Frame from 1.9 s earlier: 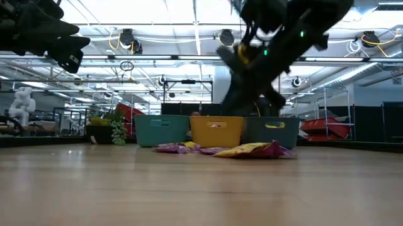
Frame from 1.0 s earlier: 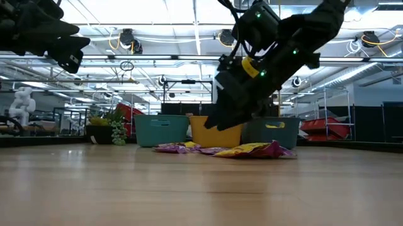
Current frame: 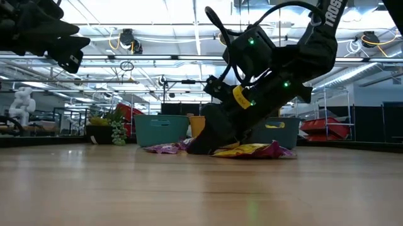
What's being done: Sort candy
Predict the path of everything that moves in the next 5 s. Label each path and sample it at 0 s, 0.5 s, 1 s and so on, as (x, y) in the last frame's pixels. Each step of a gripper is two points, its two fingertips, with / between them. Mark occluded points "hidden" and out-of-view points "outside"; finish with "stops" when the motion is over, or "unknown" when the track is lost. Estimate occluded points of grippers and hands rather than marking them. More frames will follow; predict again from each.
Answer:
purple candy packet: (196, 146) (182, 119) (168, 92) (161, 83) (162, 95) hidden hidden hidden hidden hidden hidden
purple candy packet: (162, 149) (162, 149) (162, 149) (162, 149) (162, 149) (162, 149) (162, 149) (162, 149) (156, 149) (145, 149) (158, 149)
robot's right gripper: (202, 175)/(207, 172) (173, 86)/(179, 87) (159, 63)/(165, 64) (159, 85)/(164, 85) (157, 88)/(168, 91) (156, 88)/(169, 91) (170, 84)/(183, 87) (177, 100)/(191, 104) (144, 149)/(156, 145) (141, 176)/(142, 176) (145, 96)/(145, 96)

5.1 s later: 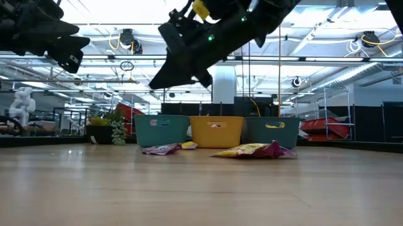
purple candy packet: (161, 149) (161, 149) (160, 149) (153, 145) (157, 109) (170, 54) hidden hidden hidden hidden hidden
robot's right gripper: (151, 86)/(151, 86) (156, 88)/(161, 90) (153, 136)/(173, 138) (146, 181)/(164, 175) (147, 69)/(149, 70) (162, 57)/(163, 58) (167, 69)/(174, 73) (164, 67)/(176, 74) (188, 55)/(200, 62) (227, 25)/(238, 44) (224, 129)/(235, 134)

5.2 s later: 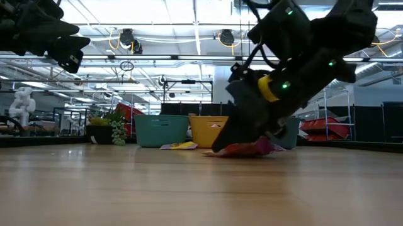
yellow and red candy packet: (233, 150) (240, 97) (249, 60) hidden hidden hidden hidden hidden hidden hidden hidden
magenta candy packet: (262, 147) (271, 150) (278, 153) (278, 153) (278, 153) (272, 153) (261, 153) (243, 152) (173, 73) (156, 51) hidden
robot's right gripper: (223, 168)/(235, 167) (226, 126)/(227, 126) (240, 60)/(241, 60) (250, 83)/(259, 86) (247, 83)/(262, 87) (245, 71)/(250, 84) (280, 104)/(276, 110) (251, 187)/(252, 181) (161, 64)/(163, 65) (150, 63)/(153, 64) (153, 94)/(164, 96)

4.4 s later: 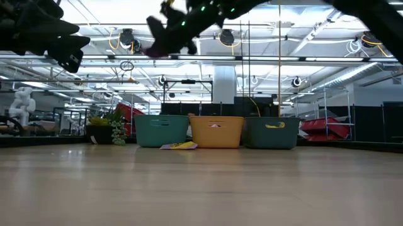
yellow candy packet: (179, 146) (179, 146) (179, 146) (179, 146) (179, 146) (179, 146) (176, 145) (160, 145) (168, 85) (244, 51) hidden
robot's right gripper: (151, 51)/(153, 52) (154, 93)/(163, 95) (151, 92)/(165, 95) (166, 72)/(180, 77) (204, 46)/(221, 45) (167, 97)/(193, 104) (172, 127)/(193, 135) (158, 171)/(174, 170) (169, 115)/(170, 115) (252, 36)/(253, 36) (267, 87)/(274, 87)

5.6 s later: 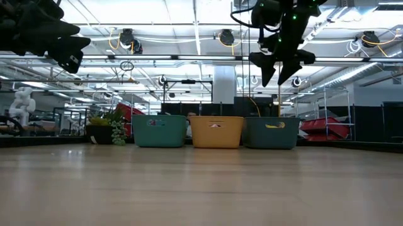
robot's left gripper: (89, 43)/(78, 32) (89, 43)/(78, 32) (98, 54)/(91, 46) (104, 60)/(98, 54) (104, 60)/(98, 54) (104, 61)/(99, 53) (105, 61)/(99, 54) (105, 61)/(100, 54) (105, 61)/(100, 53) (105, 60)/(100, 53) (109, 64)/(107, 58)
robot's right gripper: (264, 87)/(278, 85) (262, 88)/(276, 87) (262, 88)/(276, 87) (254, 87)/(266, 89) (249, 81)/(254, 90) (291, 85)/(291, 100) (305, 79)/(307, 92) (323, 42)/(314, 60) (327, 35)/(315, 52) (321, 49)/(312, 59) (320, 49)/(311, 60)

